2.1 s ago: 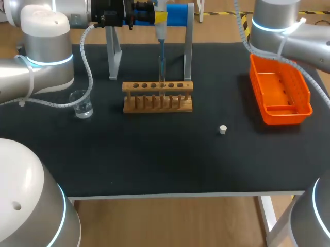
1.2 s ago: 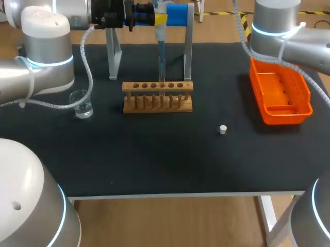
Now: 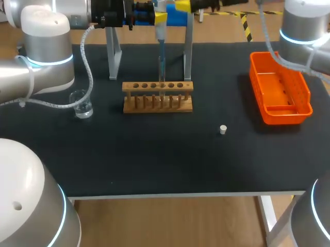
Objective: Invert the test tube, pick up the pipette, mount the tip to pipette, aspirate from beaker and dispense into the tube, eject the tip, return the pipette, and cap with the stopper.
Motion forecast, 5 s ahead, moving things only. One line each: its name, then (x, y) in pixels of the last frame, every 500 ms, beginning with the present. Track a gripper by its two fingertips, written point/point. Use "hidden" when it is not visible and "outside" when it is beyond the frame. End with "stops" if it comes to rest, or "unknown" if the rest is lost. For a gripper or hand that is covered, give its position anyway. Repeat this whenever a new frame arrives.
white and blue pipette: (161, 24) (161, 24) (161, 24) (161, 24) (161, 24) (161, 24) (161, 24) (161, 24) (161, 24) (162, 20) (162, 16)
translucent blue pipette tip: (162, 69) (162, 69) (162, 69) (162, 69) (162, 69) (162, 69) (162, 69) (162, 69) (162, 69) (162, 66) (161, 62)
robot's left gripper: (166, 9)/(167, 14) (166, 9)/(167, 14) (166, 9)/(167, 14) (166, 9)/(167, 14) (166, 9)/(167, 14) (166, 9)/(167, 14) (166, 9)/(167, 14) (166, 9)/(167, 14) (166, 9)/(167, 14) (167, 5)/(168, 10) (168, 2)/(169, 7)
robot's right gripper: (174, 5)/outside (195, 47)/(192, 28) (186, 61)/(183, 43) (174, 69)/(171, 52) (165, 73)/(162, 56) (155, 76)/(154, 59) (150, 80)/(149, 63) (154, 84)/(153, 66) (154, 86)/(153, 69) stops

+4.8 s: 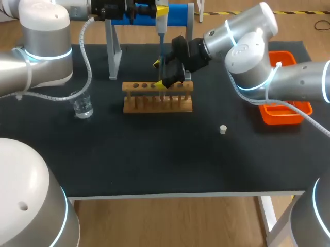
white and blue pipette: (162, 17) (162, 14) (163, 10) (164, 6) (160, 3) (146, 10) (144, 38) (145, 58) (152, 66) stops
translucent blue pipette tip: (161, 63) (160, 60) (161, 57) (161, 54) (156, 50) (143, 56) (144, 85) (147, 105) (152, 113) stops
robot's left gripper: (168, 3)/(169, 8) outside/(170, 4) outside outside outside outside (139, 27)/(141, 34) (153, 51)/(154, 57) (158, 55)/(158, 62) stops
robot's right gripper: (154, 86)/(153, 69) (154, 86)/(153, 69) (154, 86)/(153, 69) (154, 86)/(153, 69) (154, 86)/(153, 69) (154, 86)/(153, 69) (154, 86)/(153, 69) (154, 86)/(153, 69) (154, 86)/(153, 69) (154, 86)/(153, 69) (161, 86)/(161, 68)

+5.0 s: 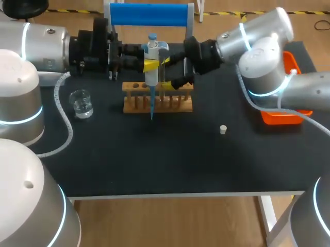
white and blue pipette: (152, 66) (152, 66) (152, 66) (152, 66) (152, 66) (152, 66) (152, 66) (153, 66) (155, 66) (170, 66) (194, 64)
translucent blue pipette tip: (152, 113) (152, 113) (152, 113) (152, 113) (152, 113) (152, 113) (152, 113) (152, 114) (154, 113) (170, 111) (191, 108)
robot's left gripper: (159, 55)/(159, 62) (159, 55)/(159, 62) (159, 55)/(159, 62) (159, 55)/(159, 61) (159, 55)/(159, 61) (159, 55)/(159, 61) (159, 55)/(159, 61) (159, 55)/(159, 61) (159, 54)/(159, 63) (158, 47)/(160, 70) (158, 47)/(160, 70)
robot's right gripper: (161, 86)/(161, 68) (175, 94)/(174, 73) (176, 99)/(175, 74) (173, 98)/(170, 73) (161, 89)/(157, 66) (150, 85)/(147, 63) (146, 83)/(144, 67) (143, 79)/(141, 68) (142, 76)/(142, 70) (160, 74)/(159, 67) (187, 73)/(186, 66)

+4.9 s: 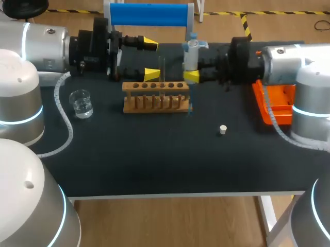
white and blue pipette: (192, 64) (203, 62) (203, 61) (229, 59) (264, 52) (295, 50) (306, 48) (313, 45) (318, 43) stops
translucent blue pipette tip: (189, 109) (200, 108) (200, 108) (222, 108) (250, 100) (276, 96) (285, 92) (292, 89) (295, 86) stops
robot's left gripper: (158, 47)/(160, 70) (158, 47)/(160, 70) (158, 47)/(160, 70) (158, 47)/(160, 70) (158, 47)/(160, 70) (158, 47)/(160, 70) (158, 47)/(160, 70) (158, 47)/(160, 70) (158, 47)/(160, 70) (158, 47)/(160, 70) (164, 43)/(167, 67)
robot's right gripper: (182, 74)/(181, 67) (193, 71)/(192, 65) (193, 70)/(192, 64) (219, 69)/(217, 64) (254, 60)/(253, 54) (286, 60)/(284, 53) (301, 54)/(299, 48) (307, 50)/(305, 44) (310, 48)/(308, 42) stops

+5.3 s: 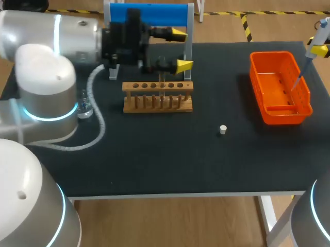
robot's left gripper: (186, 38)/(191, 62) (226, 29)/(231, 52) (264, 19)/(271, 41) (286, 24)/(293, 41) (290, 31)/(290, 33) (295, 29)/(295, 29) (311, 23)/(311, 23) (323, 19)/(323, 19) (329, 15)/(329, 15) outside outside

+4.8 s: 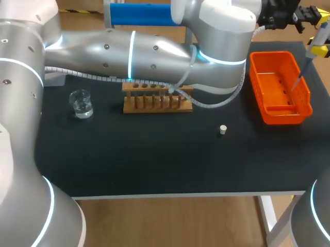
robot's left gripper: outside outside outside (328, 24)/(328, 24) (328, 22)/(328, 22) (329, 7)/outside (309, 9)/(313, 30) (276, 23)/(281, 44) (240, 40)/(247, 61) (213, 46)/(219, 67) (199, 48)/(206, 69)

